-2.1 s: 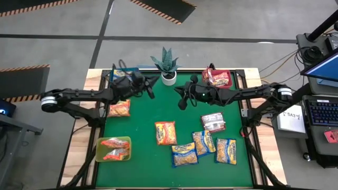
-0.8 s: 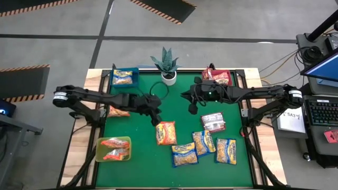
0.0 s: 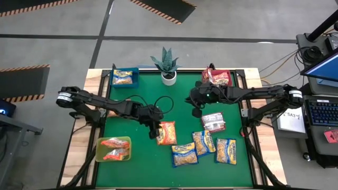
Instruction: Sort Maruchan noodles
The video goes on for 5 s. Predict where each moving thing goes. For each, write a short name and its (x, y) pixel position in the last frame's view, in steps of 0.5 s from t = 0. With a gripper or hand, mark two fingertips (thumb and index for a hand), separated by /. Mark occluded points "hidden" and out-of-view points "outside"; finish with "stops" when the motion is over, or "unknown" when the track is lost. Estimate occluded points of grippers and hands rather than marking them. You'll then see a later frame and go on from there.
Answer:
orange noodle packet: (119, 108) (119, 108) (119, 108) (119, 108) (118, 108) (117, 108) (130, 109) (153, 110) (158, 110) stops
human hand: outside outside outside outside outside outside outside outside outside (50, 143)/(52, 147) (53, 83)/(56, 86)
robot's left gripper: (161, 124)/(162, 127) (138, 114)/(142, 118) (128, 106)/(132, 109) (125, 108)/(130, 111) (126, 111)/(131, 113) (126, 113)/(130, 115) (148, 115)/(148, 116) (158, 114)/(160, 117) (153, 118)/(153, 121) (147, 112)/(148, 114) (148, 113)/(148, 115)
robot's right gripper: (185, 101)/(185, 100) (193, 104)/(193, 104) (193, 104)/(193, 104) (192, 104)/(192, 103) (192, 104)/(192, 103) (192, 104)/(192, 103) (191, 104)/(191, 103) (191, 104)/(191, 103) (180, 106)/(181, 105) (172, 102)/(172, 102) (169, 106)/(173, 104)

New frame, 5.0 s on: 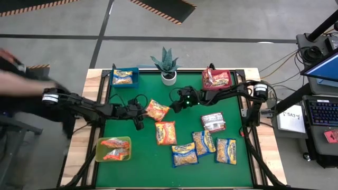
orange noodle packet: (156, 110) (156, 110) (156, 110) (155, 110) (156, 110) (160, 110) (164, 110) (165, 113) (167, 115) stops
human hand: (53, 83)/(56, 86) (60, 42)/(65, 44) outside outside outside outside outside outside outside outside outside
robot's left gripper: (148, 113)/(148, 115) (148, 113)/(149, 115) (149, 113)/(149, 115) (149, 113)/(150, 115) (149, 114)/(150, 116) (149, 109)/(149, 112) (151, 104)/(152, 111) (158, 106)/(160, 116) (163, 108)/(164, 116) (164, 110)/(164, 113) (164, 111)/(164, 111)
robot's right gripper: (169, 106)/(173, 104) (164, 109)/(169, 106) (154, 113)/(159, 109) (154, 112)/(157, 110) (155, 111)/(156, 109) (160, 109)/(161, 107) (167, 111)/(167, 111) (167, 114)/(167, 114) (168, 114)/(168, 114) (168, 115)/(168, 113) (173, 114)/(175, 106)

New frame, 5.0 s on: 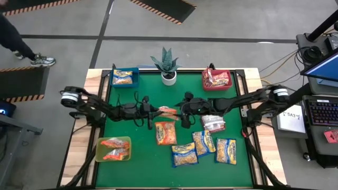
orange noodle packet: (168, 113) (165, 116) (146, 122) (123, 129) (119, 131) (108, 131) (107, 132) (114, 135) (119, 140) (115, 142) (118, 146)
robot's left gripper: (164, 111)/(164, 111) (157, 113)/(157, 113) (143, 115)/(143, 115) (126, 128)/(126, 128) (125, 129)/(125, 129) (115, 128)/(115, 128) (110, 132)/(110, 132) (117, 138)/(117, 138) (123, 144)/(123, 144) (118, 145)/(118, 145) (125, 146)/(125, 146)
robot's right gripper: (173, 114)/(175, 106) (184, 111)/(186, 103) (185, 111)/(187, 103) (185, 111)/(187, 103) (185, 111)/(187, 103) (185, 111)/(187, 103) (185, 111)/(186, 104) stops

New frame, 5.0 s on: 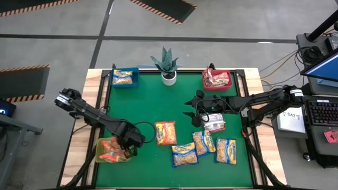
robot's left gripper: (125, 146)/(125, 146) (119, 138)/(120, 141) (122, 141)/(123, 143) (120, 131)/(120, 133) (113, 139)/(113, 140) (113, 145)/(113, 146) (119, 142)/(119, 143) (120, 145)/(120, 147) (140, 133)/(140, 134) (152, 128)/(152, 130) (156, 118)/(156, 120)
robot's right gripper: (183, 113)/(184, 105) (183, 112)/(184, 105) (183, 113)/(184, 105) (183, 112)/(184, 105) (183, 112)/(184, 105) (183, 112)/(184, 104) (183, 112)/(184, 105) (183, 112)/(184, 104) (182, 112)/(184, 105) (195, 122)/(198, 118) (220, 123)/(223, 121)

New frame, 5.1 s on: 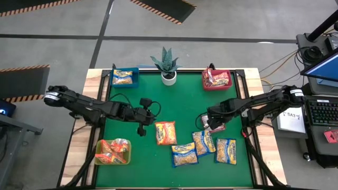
red and white noodle packet: (213, 122) (203, 121) (193, 119) (191, 118) (191, 117) (191, 117) (190, 116) (190, 116) (189, 114) (188, 111) (196, 90)
robot's left gripper: (157, 117)/(156, 119) (162, 115)/(162, 117) (174, 118)/(174, 120) (184, 122)/(183, 123) (183, 120)/(183, 121) (183, 119)/(183, 121) (183, 119)/(183, 121) (183, 119)/(183, 121) (183, 119)/(183, 120) (178, 116)/(178, 117) (166, 109)/(166, 110)
robot's right gripper: (218, 123)/(221, 122) (193, 113)/(193, 113) (203, 112)/(203, 111) (204, 111)/(205, 110) (200, 113)/(205, 111) (196, 112)/(202, 111) (190, 114)/(195, 111) (186, 117)/(190, 114) (188, 115)/(189, 115) (187, 113)/(188, 113) (192, 93)/(192, 92)

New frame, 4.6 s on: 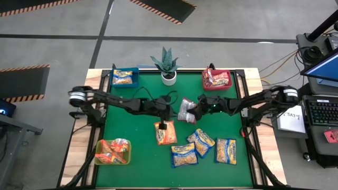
red and white noodle packet: (187, 111) (198, 84) (214, 72) (219, 72) (217, 77) (216, 79) stops
robot's left gripper: (177, 114)/(177, 116) (164, 108)/(164, 110) (158, 107)/(158, 108) stops
robot's right gripper: (186, 111)/(187, 110) (198, 86)/(199, 86) (220, 73)/(221, 72) (221, 72)/(221, 71) (216, 78)/(220, 73) (215, 74)/(220, 70) (213, 73)/(213, 73) (216, 73)/(216, 73) (218, 79)/(218, 79) (214, 69)/(214, 69) (211, 74)/(211, 74)

